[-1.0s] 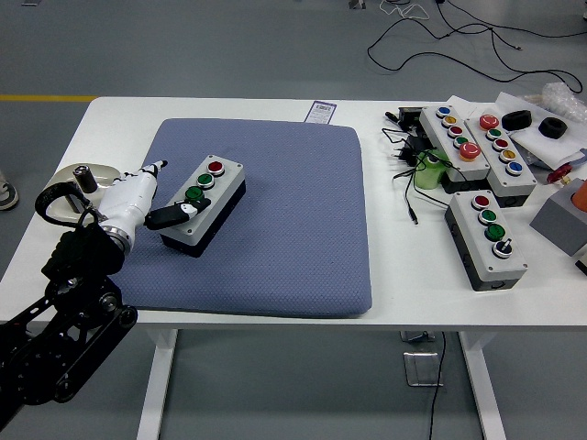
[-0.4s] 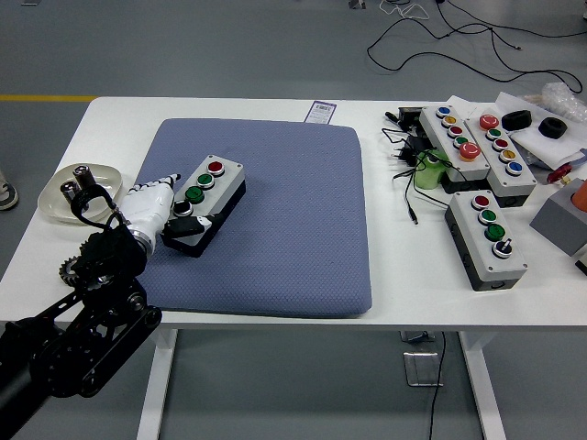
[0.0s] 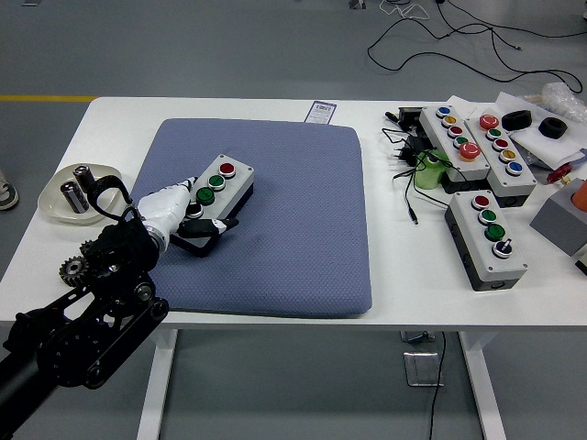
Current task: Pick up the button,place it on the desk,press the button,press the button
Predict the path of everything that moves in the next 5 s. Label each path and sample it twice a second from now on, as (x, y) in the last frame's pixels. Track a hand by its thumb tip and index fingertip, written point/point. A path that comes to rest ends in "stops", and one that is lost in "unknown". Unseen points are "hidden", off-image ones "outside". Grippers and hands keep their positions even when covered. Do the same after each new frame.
grey four-button control box: (211, 205) (213, 203) (215, 204) (222, 203) (239, 209) (257, 219) (265, 233) (269, 237) stops
white five-fingered robot hand: (238, 222)/(196, 179) (232, 227)/(196, 184) (221, 232)/(191, 192) (221, 226)/(193, 187) (233, 230)/(213, 187) (246, 239)/(235, 192) (250, 252)/(245, 202) (250, 258)/(254, 205) (240, 256)/(258, 187) (272, 193)/(261, 115) (295, 184)/(278, 166)

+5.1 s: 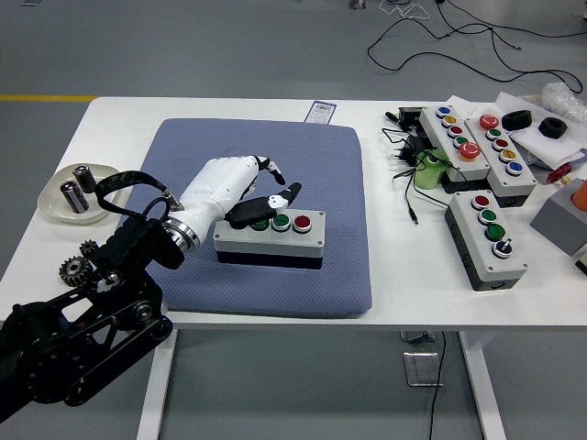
white five-fingered robot hand: (299, 185)/(283, 182) (298, 212)/(285, 204) (291, 231)/(279, 221) (293, 228)/(282, 217) (308, 225)/(297, 209) (316, 232)/(304, 218) (314, 240)/(299, 225) (305, 200)/(292, 190) (187, 108)/(188, 111) (90, 107)/(109, 117) (62, 129)/(90, 138)

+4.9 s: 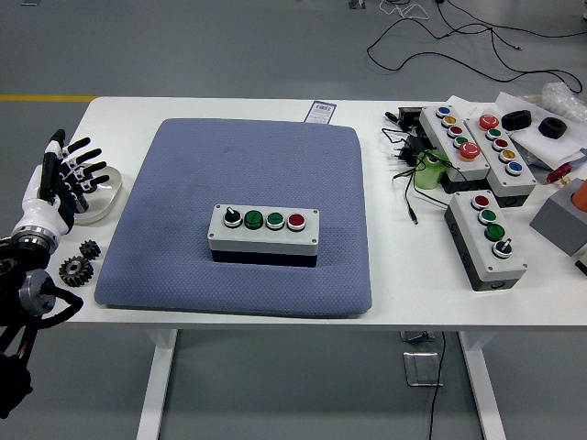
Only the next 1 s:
white five-fingered robot hand: (61, 131)/(89, 140) (62, 122)/(92, 130) (60, 106)/(89, 113)

